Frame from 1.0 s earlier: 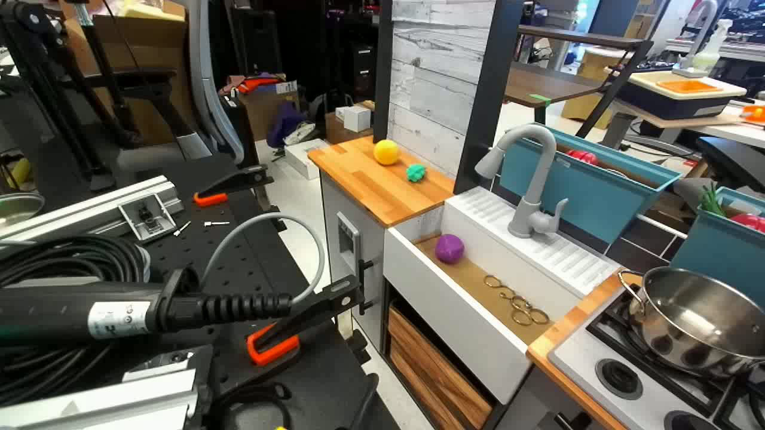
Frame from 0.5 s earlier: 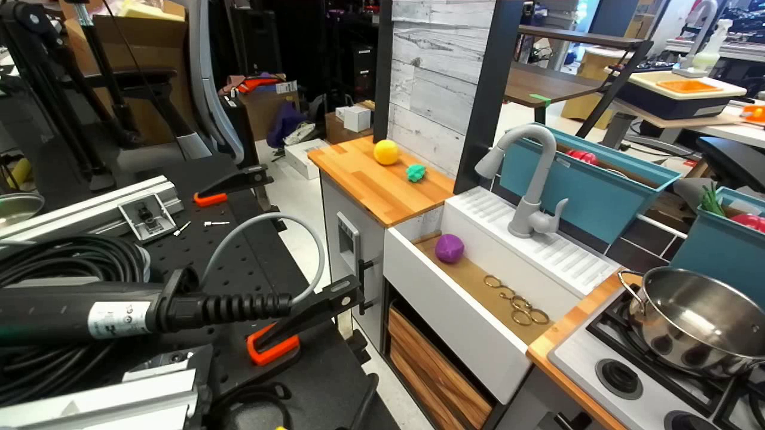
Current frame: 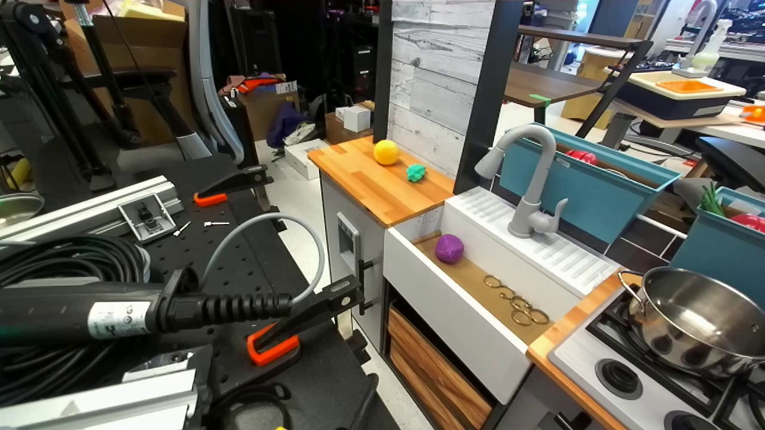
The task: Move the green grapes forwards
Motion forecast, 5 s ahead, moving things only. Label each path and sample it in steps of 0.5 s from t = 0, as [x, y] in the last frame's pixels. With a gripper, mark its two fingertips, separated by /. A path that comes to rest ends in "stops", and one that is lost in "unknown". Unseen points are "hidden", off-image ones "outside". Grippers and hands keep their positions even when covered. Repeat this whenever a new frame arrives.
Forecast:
green toy grapes: [416, 173] [416, 173] [416, 173] [416, 173] [416, 173] [415, 173] [415, 172] [414, 168] [403, 165] [390, 164] [370, 196]
gripper: outside [344, 49]/[328, 52] [384, 148]/[374, 139] [418, 132]/[410, 117] [428, 150]/[418, 134] [429, 175]/[419, 159] [423, 183]/[414, 169] [423, 176]/[418, 169] [419, 172]/[417, 165] [395, 176]/[394, 171] [372, 210]/[374, 205]

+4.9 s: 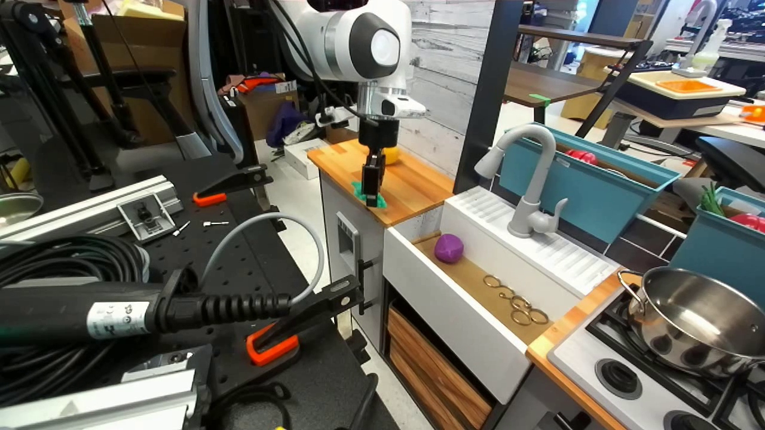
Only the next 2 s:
green toy grapes: [368, 195] [383, 201] [386, 201] [390, 196] [391, 194]
gripper: [371, 207]/[373, 202] [387, 214]/[389, 209] [393, 215]/[395, 210] [396, 207]/[400, 199] [396, 189]/[401, 176]

